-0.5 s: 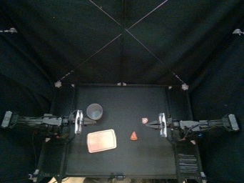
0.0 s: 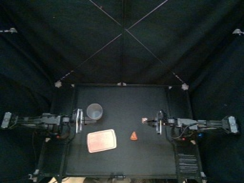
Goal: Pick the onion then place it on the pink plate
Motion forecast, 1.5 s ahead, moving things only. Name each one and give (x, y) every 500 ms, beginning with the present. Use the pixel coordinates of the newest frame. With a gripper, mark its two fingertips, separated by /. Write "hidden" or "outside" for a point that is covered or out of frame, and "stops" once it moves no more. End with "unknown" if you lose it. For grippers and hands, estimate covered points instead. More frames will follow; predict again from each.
right gripper: (144, 122)/(144, 121) (145, 122)/(150, 114) (145, 124)/(150, 116) (145, 124)/(149, 117)

